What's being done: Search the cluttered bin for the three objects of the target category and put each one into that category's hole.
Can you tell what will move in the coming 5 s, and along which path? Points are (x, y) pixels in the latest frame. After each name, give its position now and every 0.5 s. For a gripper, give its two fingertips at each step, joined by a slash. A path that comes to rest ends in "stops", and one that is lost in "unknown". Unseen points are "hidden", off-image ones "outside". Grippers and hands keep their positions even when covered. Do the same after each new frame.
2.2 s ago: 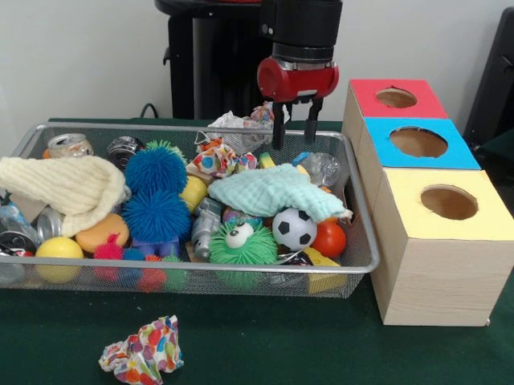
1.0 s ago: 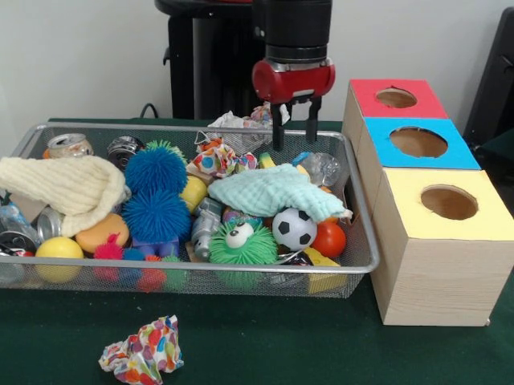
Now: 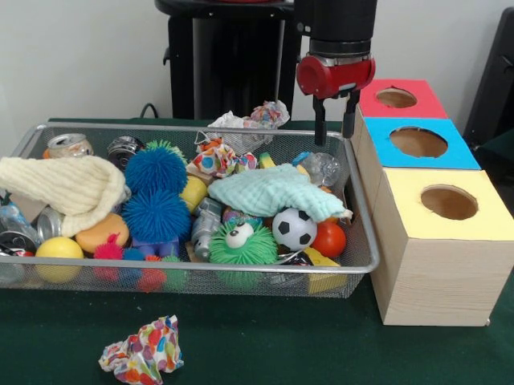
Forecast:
gripper: (343, 137)/(325, 144) (333, 138)/(313, 144) (330, 140)/(311, 147) (328, 145)/(310, 152) (327, 150)/(309, 156) (320, 150)/(301, 157) (315, 149)/(297, 155) (313, 145)/(296, 150) (312, 143)/(295, 148) (311, 149)/(294, 154) (304, 152)/(286, 157)

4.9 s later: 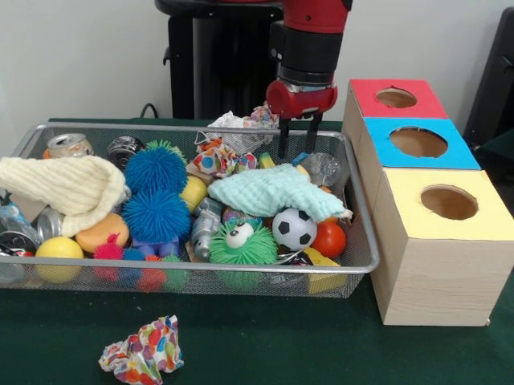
gripper: (304, 152)/(286, 157) (316, 152)/(298, 156) (327, 151)/(310, 156) (324, 152)/(306, 157) (319, 160)/(301, 165) (318, 162)/(301, 167) (320, 163)/(303, 167) (317, 163)/(300, 167) (317, 163)/(299, 167) (315, 163)/(301, 166) (309, 165)/(308, 165)

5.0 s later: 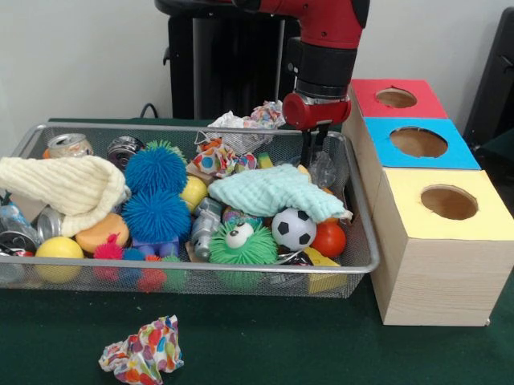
crushed clear plastic bottle: (312, 168) (312, 168) (313, 159) (313, 148) (315, 141) (318, 134) (323, 128) (326, 122) (330, 112) (336, 101) (349, 89)
gripper: (309, 165)/(308, 165) (309, 165)/(308, 165) (310, 156)/(309, 156) (307, 143)/(306, 143) (310, 133)/(309, 133) (314, 125)/(313, 125) (319, 119)/(318, 119) (322, 114)/(321, 114) (324, 105)/(323, 105) (329, 92)/(329, 92) (341, 81)/(340, 81)

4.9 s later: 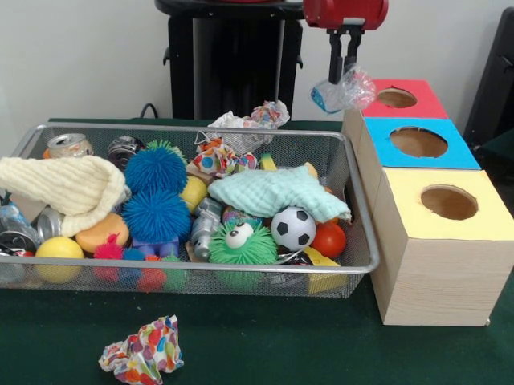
crushed clear plastic bottle: (345, 91) (363, 85) (380, 81) (389, 78) (387, 78) (384, 79) (381, 78) (381, 78) (381, 81) (385, 83) (392, 83)
gripper: (339, 82)/(338, 82) (356, 75)/(355, 75) (378, 71)/(377, 71) (386, 68)/(385, 68) (384, 69)/(383, 69) (383, 70)/(382, 71) (378, 70)/(377, 70) (379, 68)/(378, 68) (378, 72)/(378, 72) (383, 75)/(382, 75) (390, 73)/(389, 73)

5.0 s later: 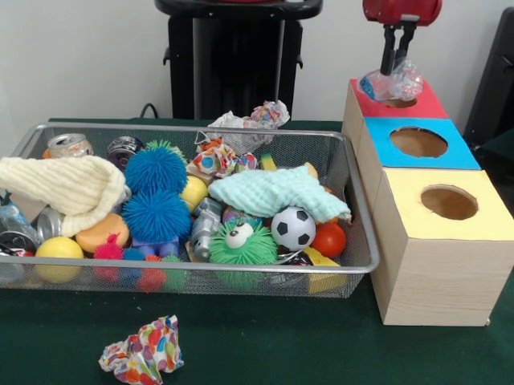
crushed clear plastic bottle: (392, 83) (392, 81) (397, 82) (400, 83) (402, 83) (405, 81) (414, 76) (424, 74) (427, 75) (423, 83) (419, 93)
gripper: (390, 73)/(389, 73) (390, 71)/(389, 71) (394, 73)/(393, 73) (399, 73)/(399, 73) (399, 73)/(398, 73) (402, 71)/(401, 71) (411, 66)/(410, 66) (424, 64)/(423, 64) (427, 64)/(426, 64) (421, 73)/(420, 73) (416, 86)/(415, 86)

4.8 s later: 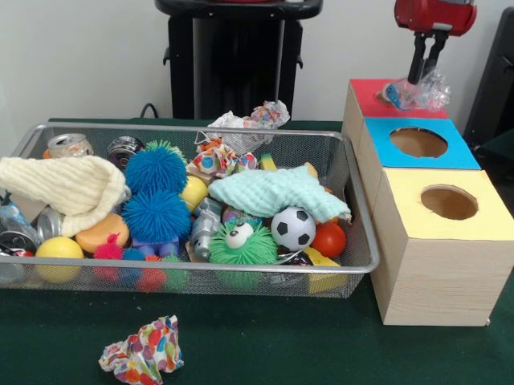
crushed clear plastic bottle: (418, 91) (421, 96) (426, 96) (430, 95) (430, 95) (431, 96) (435, 99) stops
gripper: (417, 81)/(416, 81) (420, 87)/(419, 87) (428, 86)/(427, 86) (429, 85)/(429, 85) (429, 85)/(429, 85) (429, 85)/(429, 85) (438, 87)/(418, 86) (435, 90)/(415, 89) stops

